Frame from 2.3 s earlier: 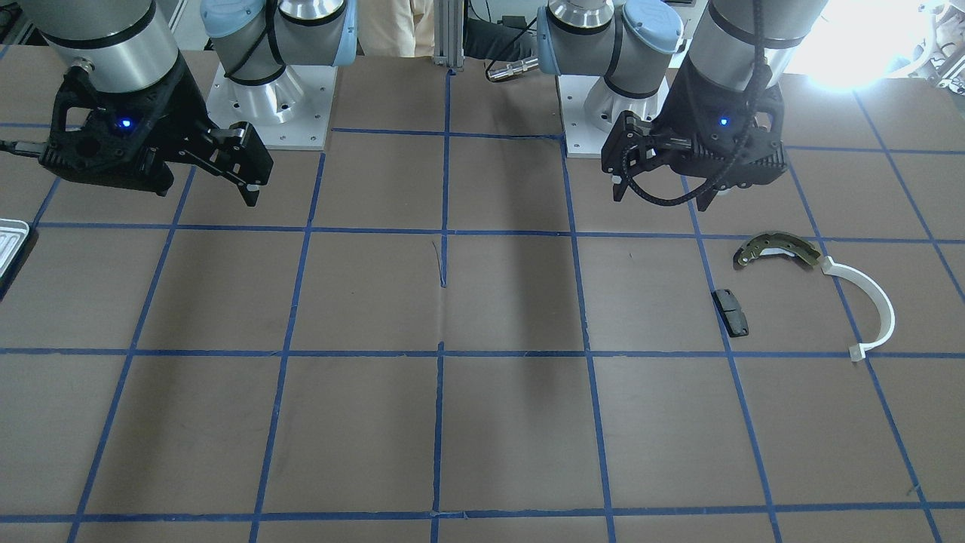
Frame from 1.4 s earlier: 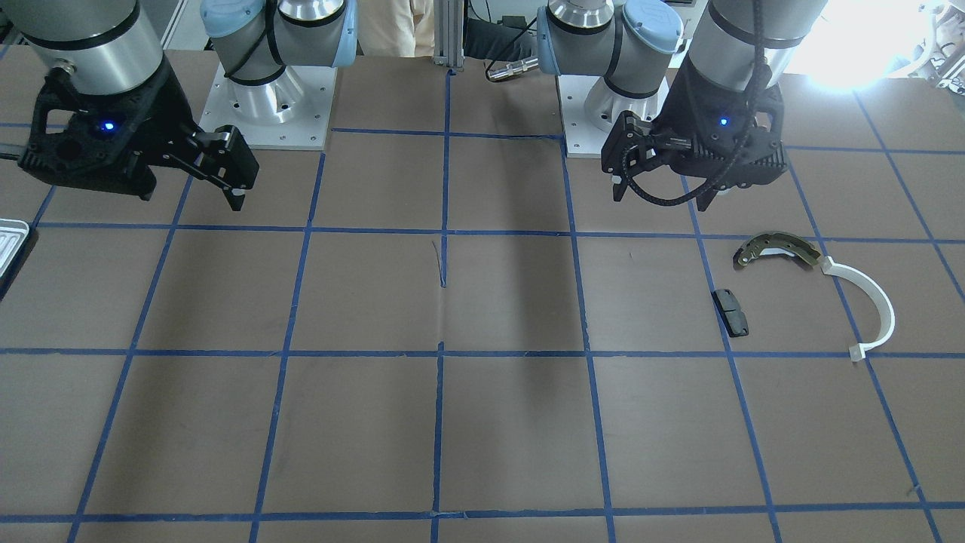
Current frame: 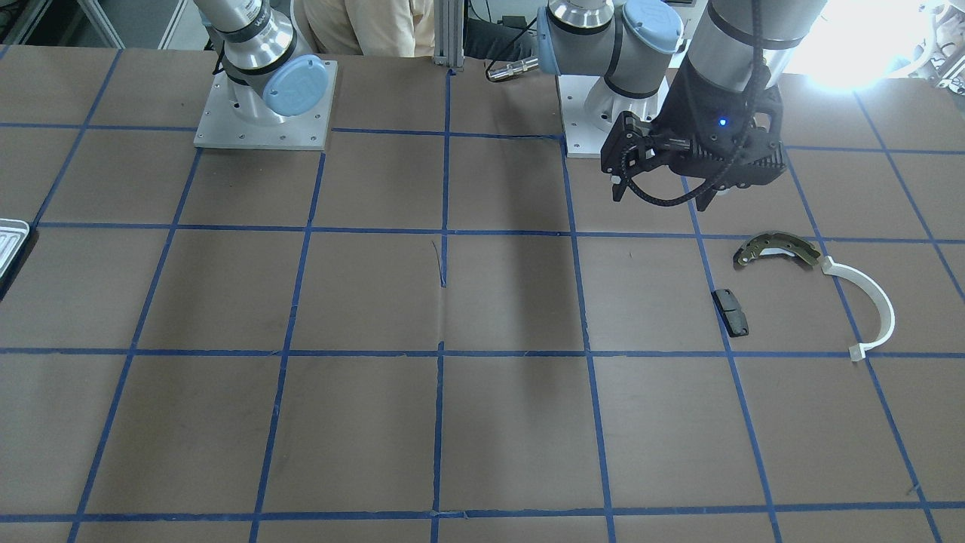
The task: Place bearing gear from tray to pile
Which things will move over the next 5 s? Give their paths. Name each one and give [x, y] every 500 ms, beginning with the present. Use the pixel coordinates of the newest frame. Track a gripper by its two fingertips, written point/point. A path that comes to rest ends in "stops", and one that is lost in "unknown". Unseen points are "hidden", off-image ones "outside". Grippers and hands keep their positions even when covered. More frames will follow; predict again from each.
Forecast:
robot's right gripper: outside outside outside outside outside outside outside outside [129, 185]/[111, 183] [315, 236]/[300, 232] [458, 298]/[444, 294]

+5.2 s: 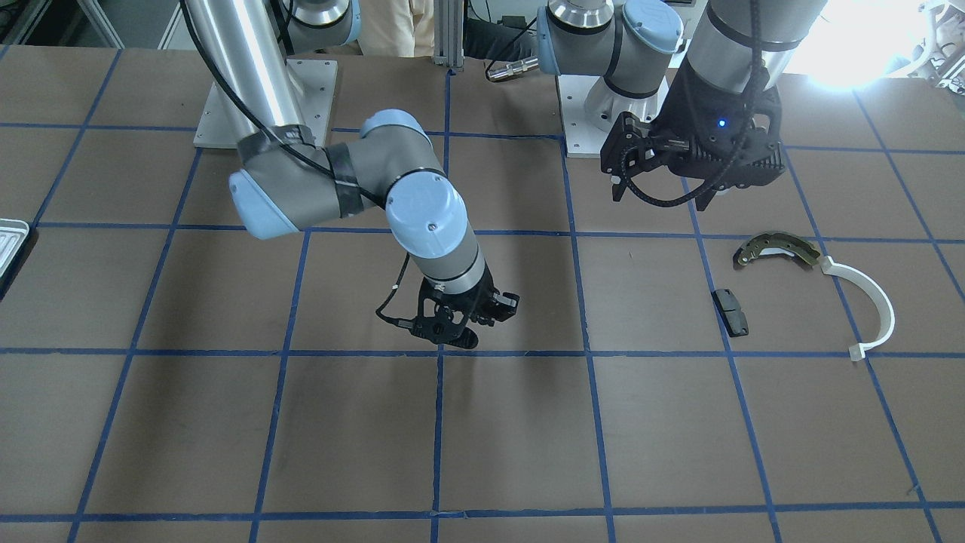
robot's left gripper: [693, 207]/[618, 198] [696, 203]/[620, 194] [649, 243]/[578, 233] [553, 292]/[492, 284] [525, 311]/[472, 306] [522, 326]/[470, 322] [517, 332]/[472, 329] [503, 338]/[488, 337] [550, 345]/[536, 344] [695, 337]/[680, 335] [794, 322]/[780, 319]
robot's right gripper: [489, 318]/[476, 315] [507, 320]/[467, 311] [346, 258]/[282, 250] [101, 208]/[18, 207] outside outside outside outside outside outside outside

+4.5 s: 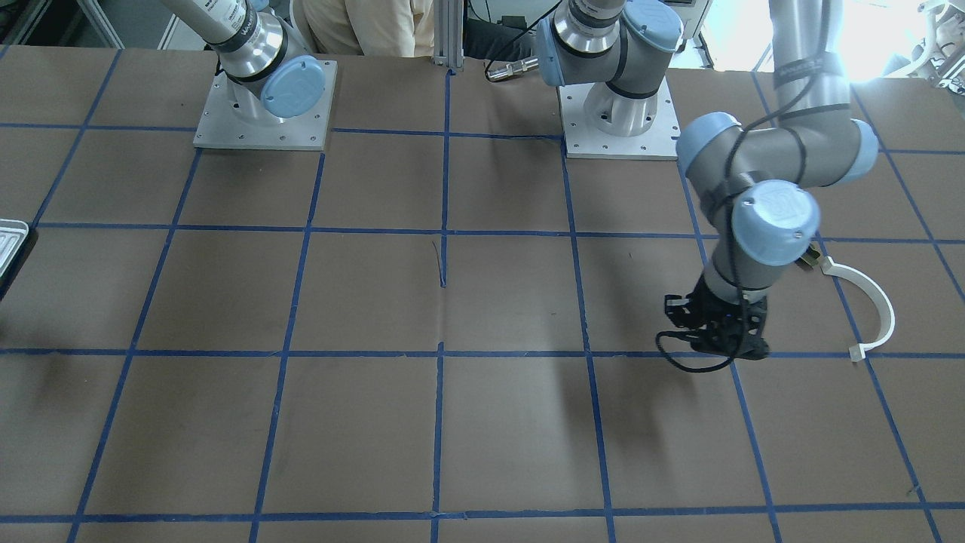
small black bearing gear: hidden hidden hidden hidden hidden hidden hidden hidden hidden [337, 277] [436, 313]
robot's left gripper: [705, 336]/[690, 334] [797, 321]/[783, 318] [794, 319]/[780, 315] [798, 320]/[770, 312] [800, 322]/[765, 312] [804, 322]/[765, 312] [792, 319]/[745, 307] [741, 311]/[688, 302] [681, 303]/[624, 299] [654, 301]/[598, 300] [649, 299]/[592, 298]
robot's right gripper: outside outside outside outside outside outside outside outside [145, 232]/[135, 231] [360, 267]/[352, 265] [461, 307]/[452, 305]

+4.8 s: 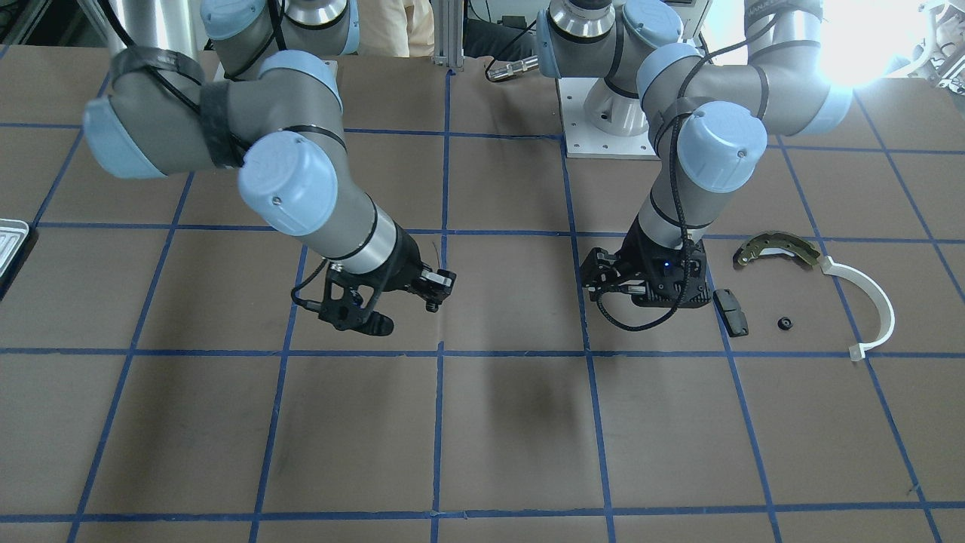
small black bearing gear: [431, 306] [444, 324] [456, 342] hidden hidden hidden hidden hidden hidden hidden hidden
robot's left gripper: [651, 299]/[594, 298] [646, 300]/[589, 299] [623, 301]/[567, 301] [542, 322]/[486, 314] [492, 355]/[441, 336] [478, 353]/[435, 336] [466, 352]/[444, 344] [463, 348]/[455, 345] [539, 344]/[531, 342] [698, 332]/[689, 330] [785, 333]/[777, 331]
robot's right gripper: [437, 295]/[429, 293] [481, 319]/[444, 313] [360, 303]/[298, 292] [222, 228]/[146, 212] [211, 220]/[128, 210] [207, 232]/[122, 223] [226, 249]/[140, 242] [233, 251]/[147, 245] stops

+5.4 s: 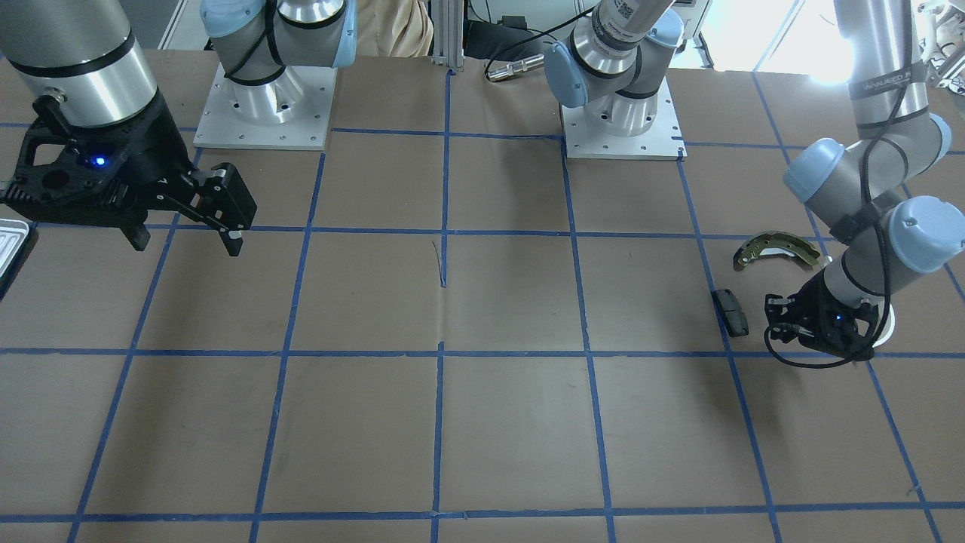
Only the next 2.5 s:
robot's left gripper: [781, 338]/[773, 336] [784, 333]/[757, 326] [771, 315]/[711, 302] [678, 254]/[601, 242] [709, 211]/[629, 199] [726, 202]/[651, 203]

